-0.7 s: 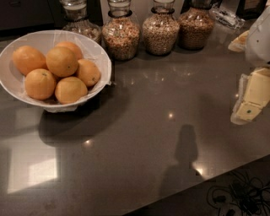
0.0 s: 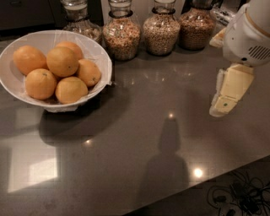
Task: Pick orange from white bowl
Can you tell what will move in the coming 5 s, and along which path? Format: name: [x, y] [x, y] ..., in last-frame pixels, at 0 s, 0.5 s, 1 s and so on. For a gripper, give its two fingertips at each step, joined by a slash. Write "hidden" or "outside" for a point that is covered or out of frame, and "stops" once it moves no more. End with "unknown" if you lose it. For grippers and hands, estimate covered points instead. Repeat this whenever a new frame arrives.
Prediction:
robot gripper: [215, 114]/[211, 44] [175, 93]/[170, 26] [160, 85]/[154, 19] [142, 80]/[136, 14] [122, 78]/[113, 14] [101, 78]/[88, 17] [93, 78]/[78, 18] [83, 78]/[69, 22] [75, 77]/[61, 26] [68, 74]/[56, 30] [64, 71]/[55, 35]

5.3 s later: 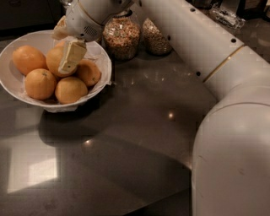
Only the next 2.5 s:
orange: [62, 62] [62, 62] [62, 61] [61, 60] [61, 57] [61, 55]
robot gripper: [63, 72]/[54, 37] [61, 76]/[51, 43] [60, 78]/[51, 46] [59, 76]/[52, 47] [61, 74]/[51, 45] [62, 71]/[51, 42]

